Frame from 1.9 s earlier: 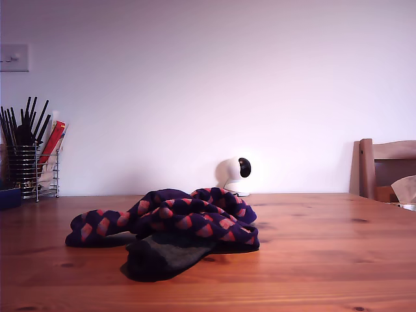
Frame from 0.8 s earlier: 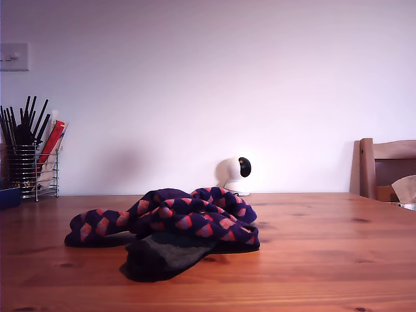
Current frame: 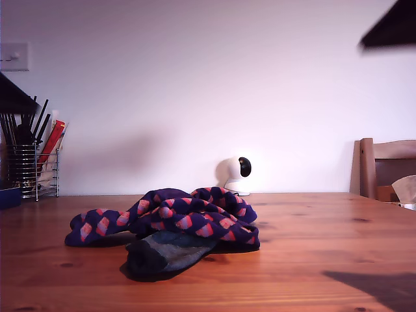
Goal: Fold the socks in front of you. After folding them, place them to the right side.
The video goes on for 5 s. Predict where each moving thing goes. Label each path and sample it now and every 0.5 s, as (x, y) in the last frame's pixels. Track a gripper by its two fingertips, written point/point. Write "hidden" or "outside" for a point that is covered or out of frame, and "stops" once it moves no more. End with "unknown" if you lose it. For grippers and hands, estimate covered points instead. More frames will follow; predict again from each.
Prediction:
purple sock with pink diamonds: (166, 212) (166, 212) (166, 212) (166, 212) (167, 215) (175, 217) (188, 221) (190, 222) (190, 222) (190, 219) (197, 211)
purple sock with pink diamonds: (198, 224) (198, 224) (198, 224) (198, 224) (201, 234) (207, 242) (213, 254) (214, 256) (212, 256) (204, 255) (200, 254)
grey sock with dark toe: (172, 248) (172, 248) (172, 248) (172, 248) (174, 252) (172, 260) (166, 272) (164, 274) (160, 275) (145, 275) (136, 276)
robot's left gripper: (43, 115)/(43, 115) (94, 144)/(94, 144) (147, 150)/(147, 150) (192, 195)/(192, 195) (200, 230)/(200, 230) (203, 256)/(203, 256) (201, 276)/(201, 276) (199, 274)/(199, 275) (200, 275)/(200, 275) (193, 272)/(193, 272) (172, 226)/(175, 229)
robot's right gripper: (351, 61)/(352, 62) (288, 96)/(288, 96) (232, 114)/(233, 114) (230, 151)/(231, 150) (235, 158)/(236, 158) (238, 162)/(238, 162) (246, 173)/(246, 173) (239, 207)/(239, 199) (234, 233)/(234, 223) (226, 223)/(226, 222) (217, 182)/(217, 182)

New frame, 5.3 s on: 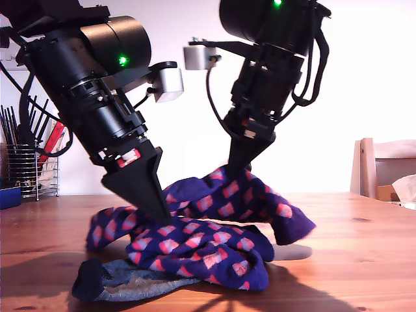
purple sock with pink diamonds: (207, 202) (211, 202) (231, 203) (245, 215) (258, 228) (261, 233) (260, 233) (261, 233) (264, 234) (268, 236) (269, 236)
purple sock with pink diamonds: (202, 253) (204, 255) (155, 246) (127, 241) (98, 236) (84, 234) stops
grey sock with dark toe: (136, 276) (136, 276) (92, 265) (69, 259) (45, 253) (31, 253) (28, 254) stops
robot's left gripper: (167, 221)/(168, 222) (183, 252)/(183, 252) (133, 249)/(133, 249) (80, 242)/(80, 242) (66, 240)/(66, 240) (61, 238)/(61, 238) (75, 218)/(78, 219) (136, 177)/(136, 177) (182, 204)/(182, 204) (188, 243)/(189, 243) (189, 242)/(189, 242)
robot's right gripper: (229, 178)/(229, 177) (236, 178)/(236, 177) (257, 179)/(257, 178) (285, 183)/(285, 182) (282, 199)/(282, 198) (275, 224)/(275, 224) (275, 225)/(275, 224) (277, 226)/(277, 225) (275, 228)/(275, 227) (275, 232)/(275, 232) (283, 232)/(283, 225)

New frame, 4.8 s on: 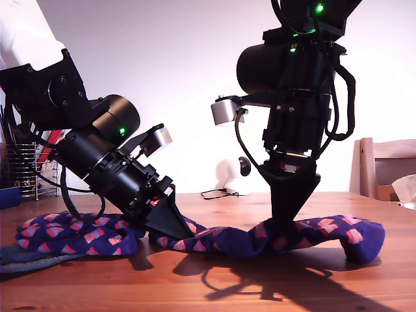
robot's left gripper: (191, 243)/(191, 243) (186, 242)/(186, 242) stops
robot's right gripper: (277, 236)/(278, 230) (295, 212)/(301, 208) (332, 213)/(348, 210) (336, 209)/(374, 212) (321, 236)/(359, 245) (294, 154)/(325, 167) (326, 189)/(361, 205) (345, 210)/(380, 228) (334, 223)/(367, 241) (339, 232)/(372, 251) (321, 222)/(351, 244)

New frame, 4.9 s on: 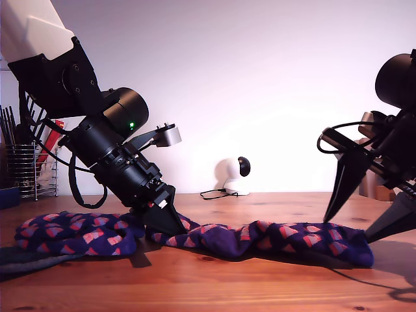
purple sock with pink diamonds: (262, 239) (262, 239) (262, 239) (263, 242) (291, 249) (323, 248) (333, 245) (333, 245) (333, 245) (333, 231) (347, 214)
robot's left gripper: (183, 242)/(184, 242) (184, 241)/(184, 241) (184, 241)/(184, 241) (184, 241)/(184, 241) (207, 240)/(207, 240) (281, 243)/(282, 243) (311, 226)/(312, 226) (336, 212)/(337, 212) (334, 252)/(334, 252) (340, 254)/(340, 253) (367, 244)/(368, 244)
robot's right gripper: (325, 225)/(357, 246) (331, 233)/(362, 252) (331, 243)/(352, 256) (340, 248)/(342, 250) (390, 257)/(393, 258) outside outside outside outside (402, 158)/(405, 159) (363, 121)/(365, 122)

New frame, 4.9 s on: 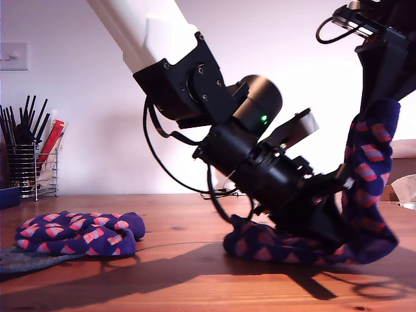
purple sock with pink diamonds: (345, 214) (357, 212) (359, 215) (354, 216) (347, 217) (341, 217) (340, 217) (340, 218) (352, 218) (383, 219) (383, 220)
robot's left gripper: (362, 249)/(362, 249) (395, 235)/(395, 235) (391, 213)/(392, 213) (366, 225)/(366, 225) (290, 228)/(291, 228) (260, 216)/(260, 216) (242, 208)/(242, 208) (236, 229)/(236, 229) (250, 252)/(250, 252) (307, 256)/(307, 256) (323, 248)/(323, 248)
robot's right gripper: (365, 122)/(367, 123) (349, 120)/(351, 121) (363, 126)/(365, 126) (372, 128)/(374, 129) (374, 129)/(376, 130) (374, 129)/(376, 129) (373, 129)/(375, 129) (373, 129)/(375, 129) (375, 129)/(377, 129) (369, 127)/(371, 128) (357, 127)/(359, 127)

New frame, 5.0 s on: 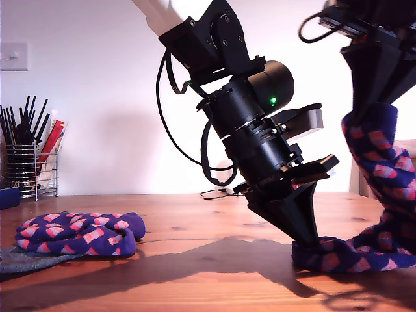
purple sock with pink diamonds: (383, 220) (380, 226) (376, 228) (372, 230) (366, 232) (359, 240) (355, 249) (354, 250) (353, 248) stops
robot's left gripper: (323, 248)/(323, 248) (324, 247)/(324, 247) (336, 240)/(336, 240) (308, 229)/(308, 229) (291, 229)/(292, 228) (227, 202)/(227, 202) (225, 206)/(225, 205) (223, 206)/(224, 205) (236, 197)/(236, 197) (271, 189)/(271, 188) (279, 183)/(279, 183)
robot's right gripper: (357, 127)/(359, 127) (348, 148)/(350, 149) (344, 161)/(346, 162) (340, 162)/(342, 163) (336, 177)/(339, 178) (316, 197)/(318, 198) (312, 244)/(315, 244) (284, 221)/(304, 225) (288, 189)/(307, 193) (346, 195)/(347, 195) (373, 193)/(374, 193)

